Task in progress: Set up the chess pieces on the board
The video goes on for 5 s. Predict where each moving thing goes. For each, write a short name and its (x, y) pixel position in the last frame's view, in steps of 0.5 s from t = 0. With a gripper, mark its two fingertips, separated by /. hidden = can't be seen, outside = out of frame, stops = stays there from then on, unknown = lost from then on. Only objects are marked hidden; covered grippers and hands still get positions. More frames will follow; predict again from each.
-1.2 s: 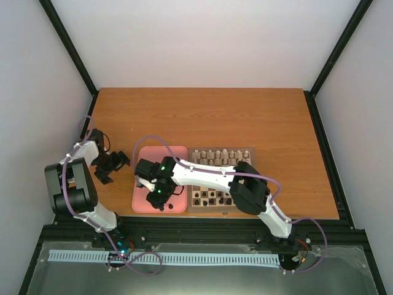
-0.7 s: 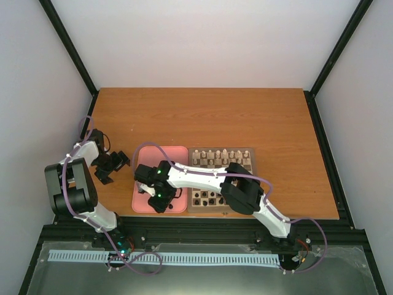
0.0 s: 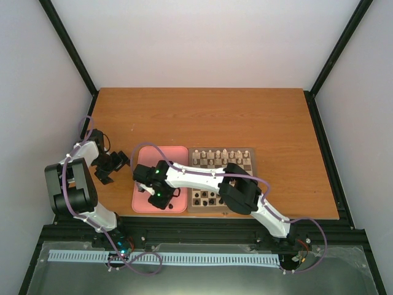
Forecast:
robot's right gripper: (162, 205)/(162, 204) (188, 168)/(189, 167) (239, 188)/(241, 188) (245, 202)/(247, 202) (242, 201)/(244, 201) (244, 201)/(245, 201) (243, 201)/(245, 200) (242, 201)/(246, 200) (234, 186)/(241, 185) (183, 179)/(193, 172) (165, 207)/(173, 198)

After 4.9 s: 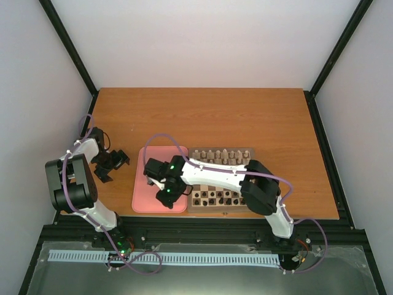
black chess rook: (171, 206) hidden hidden hidden hidden hidden hidden hidden hidden hidden (252, 202)
robot's right gripper: (165, 205)/(173, 195) (166, 208)/(172, 201) (168, 206)/(172, 202) (169, 205)/(170, 203) (178, 179)/(180, 178) (236, 185)/(237, 185) (251, 199)/(253, 199) (252, 199)/(254, 199) (251, 199)/(254, 199) (250, 199)/(255, 199) (243, 182)/(261, 181)

